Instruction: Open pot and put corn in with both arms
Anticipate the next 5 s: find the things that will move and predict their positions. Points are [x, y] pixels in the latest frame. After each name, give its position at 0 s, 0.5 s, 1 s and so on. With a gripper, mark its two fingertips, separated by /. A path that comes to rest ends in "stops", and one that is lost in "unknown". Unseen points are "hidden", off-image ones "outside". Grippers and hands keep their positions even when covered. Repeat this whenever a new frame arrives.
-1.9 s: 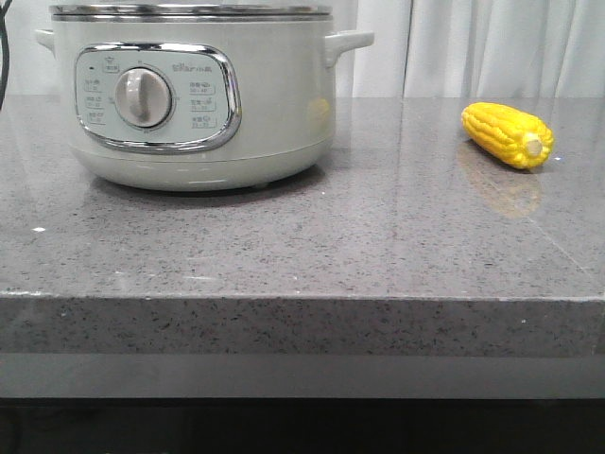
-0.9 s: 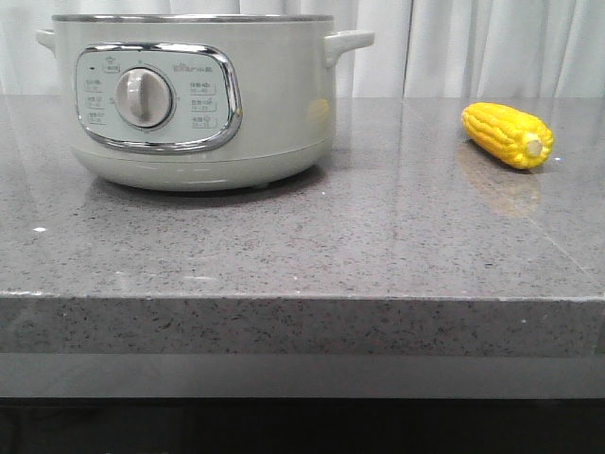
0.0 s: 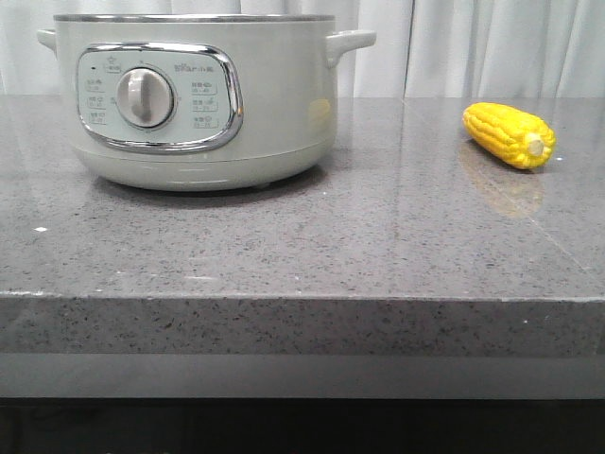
yellow corn cob: [507, 135] [507, 135] [507, 135] [508, 135] [508, 135] [500, 116] [486, 38] hidden hidden [220, 16] hidden
robot's right gripper: outside outside [540, 37]/outside [497, 97]/[553, 96] [478, 131]/[529, 131] [480, 128]/[516, 129] [439, 10]/[474, 11] outside outside [194, 26]/[233, 30] [185, 26]/[242, 31]

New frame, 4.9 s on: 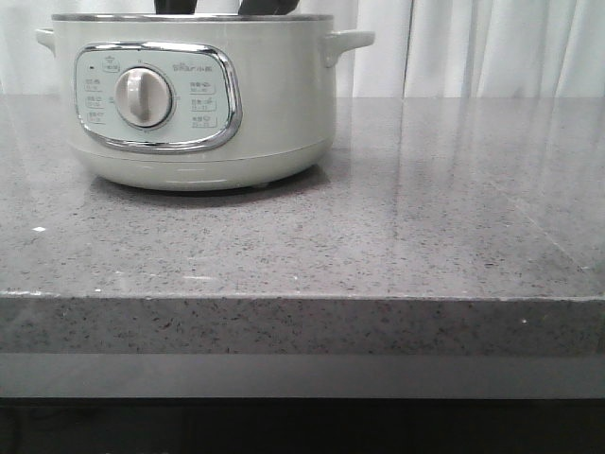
robot's right gripper: [185, 26]/[241, 31] outside outside outside outside stops

